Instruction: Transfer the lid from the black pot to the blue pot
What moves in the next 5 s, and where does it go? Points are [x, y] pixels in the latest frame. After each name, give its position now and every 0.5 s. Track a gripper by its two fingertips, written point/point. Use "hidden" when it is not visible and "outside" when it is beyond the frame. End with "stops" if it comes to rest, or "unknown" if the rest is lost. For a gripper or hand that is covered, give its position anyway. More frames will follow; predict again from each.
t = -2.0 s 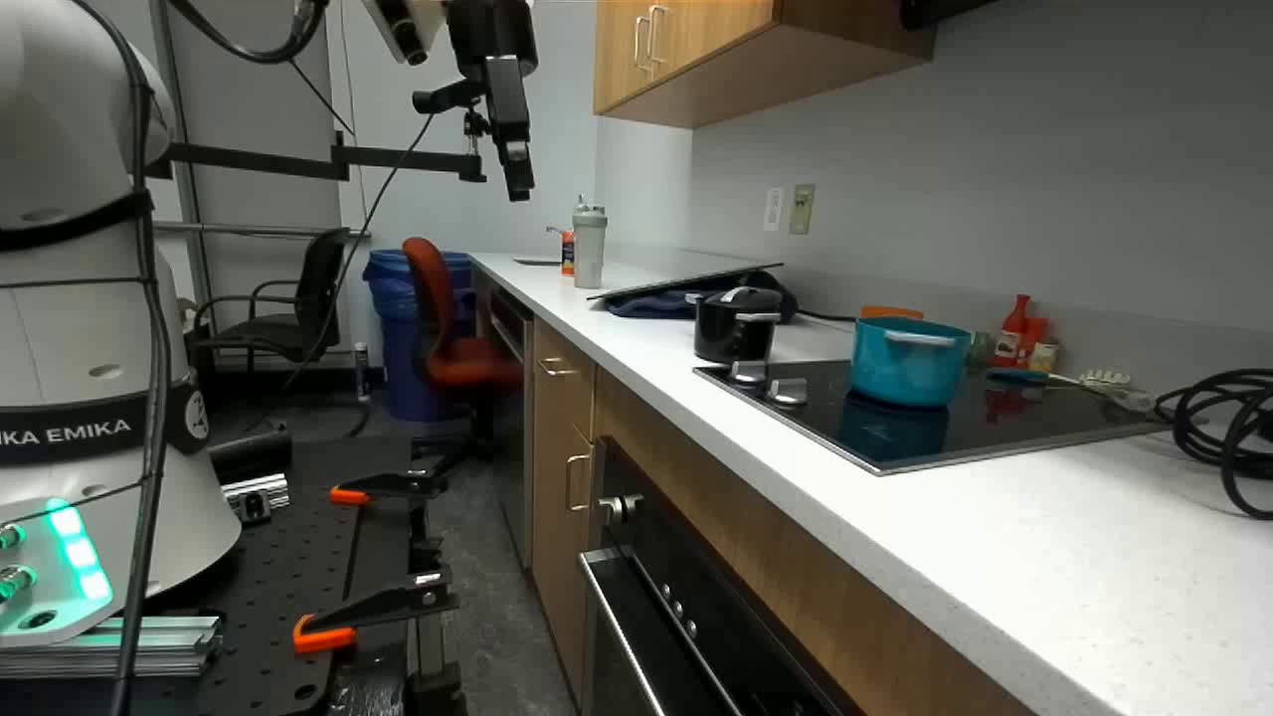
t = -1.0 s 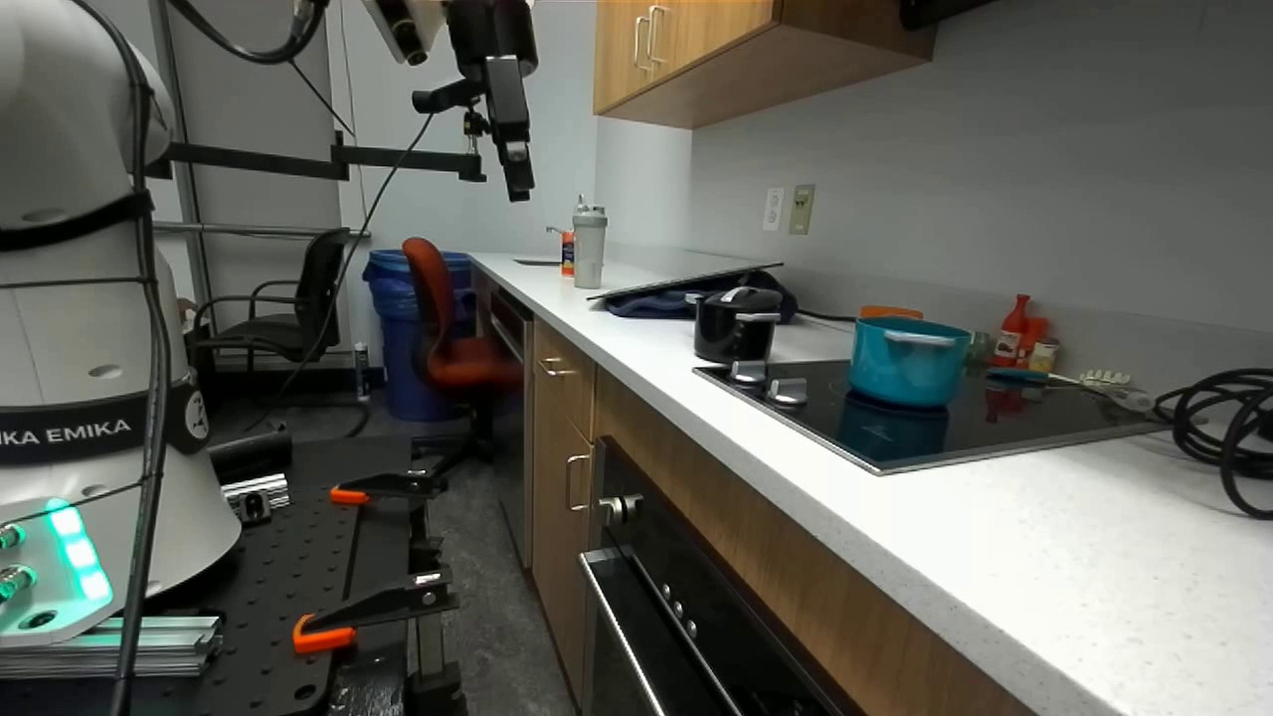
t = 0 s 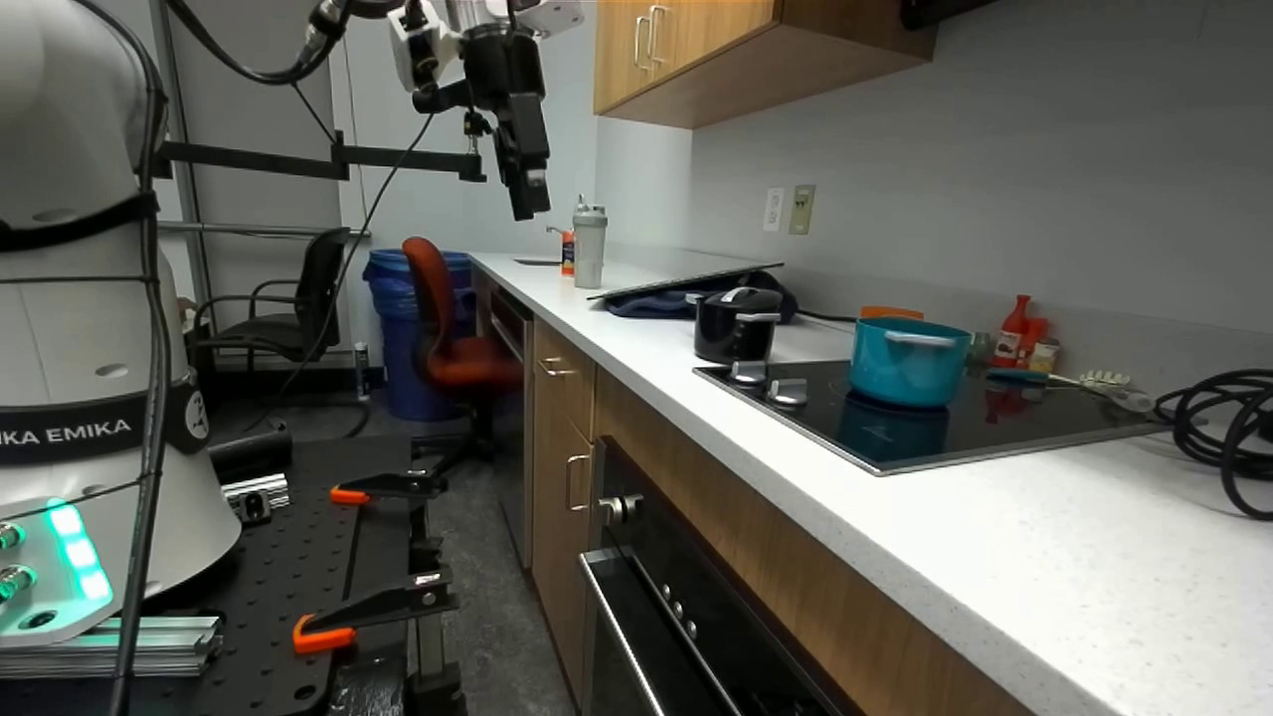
gripper: [541, 210]/[527, 219] [574, 225]/[553, 228] [578, 229]/[556, 230] [606, 237]/[582, 238] [662, 247]/[634, 247] [694, 249]/[665, 248] [720, 257]/[689, 257] [743, 276]/[710, 275] [758, 290]/[727, 287] [753, 293]/[740, 292] [749, 291]/[744, 291]

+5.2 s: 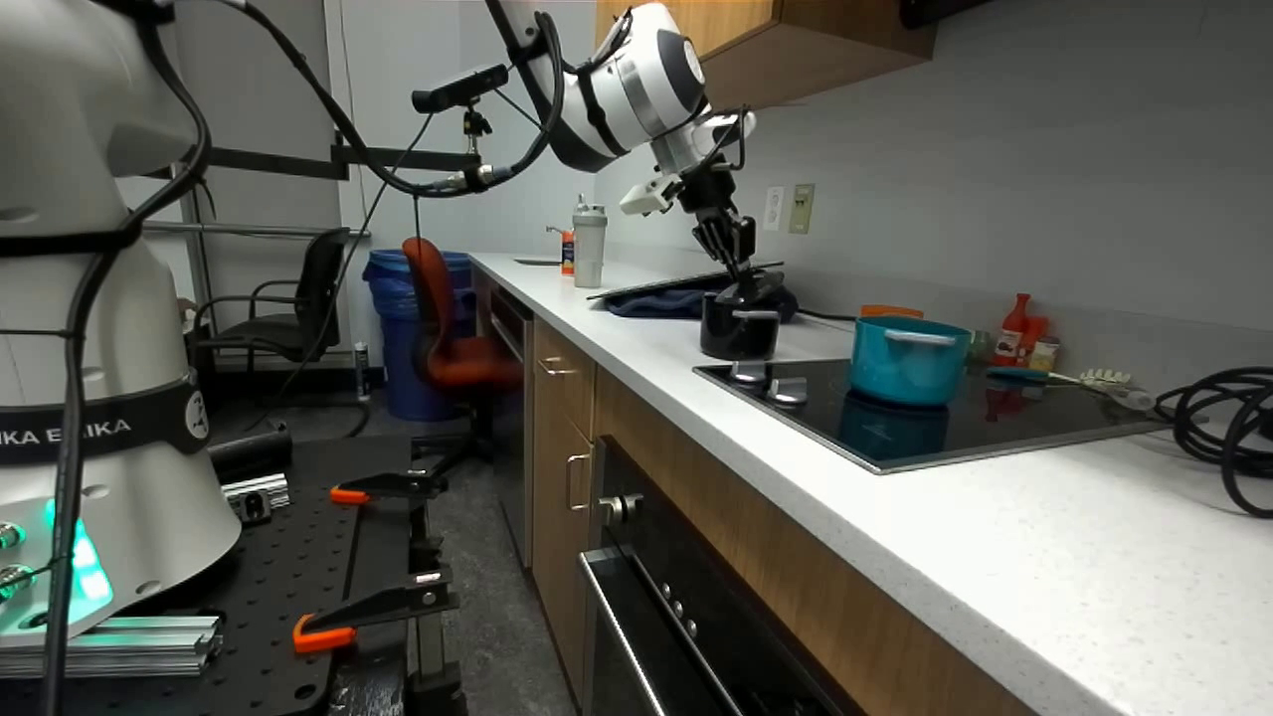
glass pot lid: [746, 288] [756, 261] [786, 268] [814, 272] [841, 275] [867, 278] [867, 278] [865, 286] [867, 300] [890, 295] [914, 294]
gripper: [748, 284]/[743, 284] [756, 252]/[751, 252] [785, 260]/[781, 259] [806, 267]/[803, 265] [843, 271]/[840, 269] [866, 270]/[863, 268] [865, 270]/[863, 268] [865, 271]/[862, 269] [858, 299]/[856, 297] [892, 286]/[891, 283] [914, 286]/[913, 283]

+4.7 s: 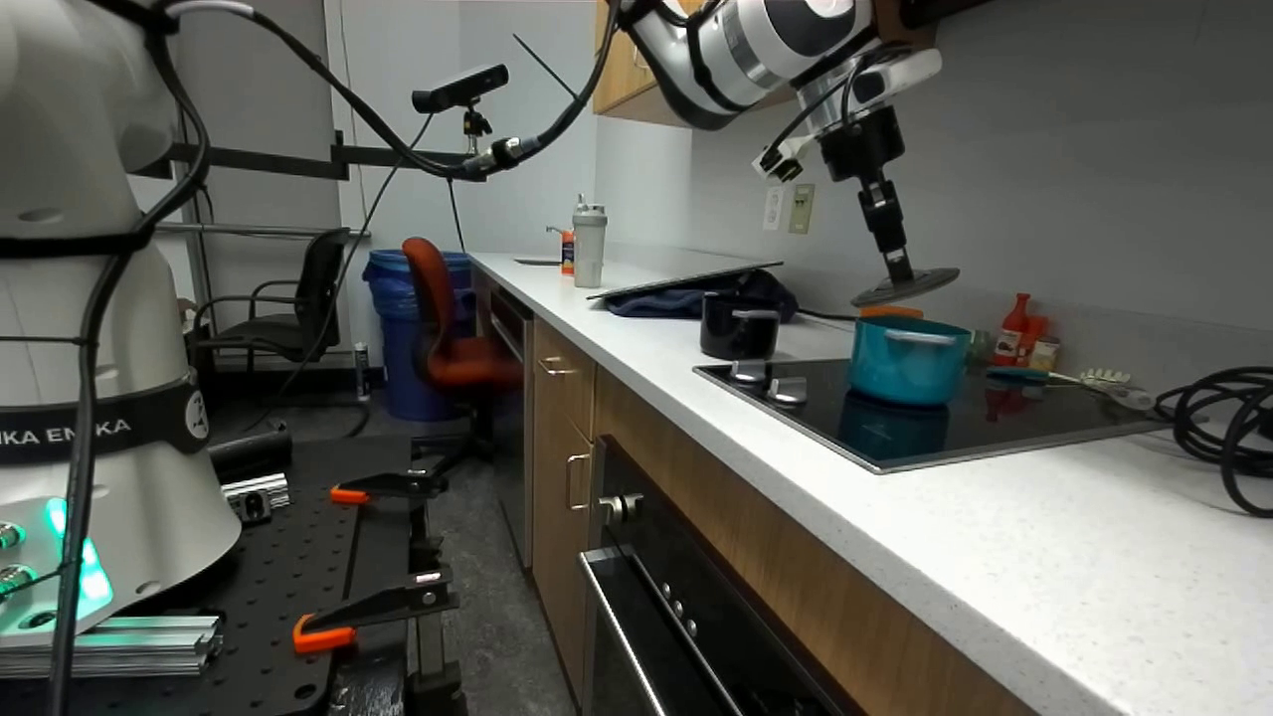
glass pot lid: [905, 286] [922, 301] [926, 309] [924, 313] [931, 321] stops
gripper: [904, 280]/[903, 278] [920, 294]/[919, 292] [924, 301]/[924, 299] [916, 305]/[916, 300] [913, 304]/[913, 292] [910, 291]/[908, 278] [868, 285]/[867, 274] [785, 296]/[791, 287] [717, 287]/[722, 280] [682, 268]/[679, 269] [679, 255]/[668, 261]

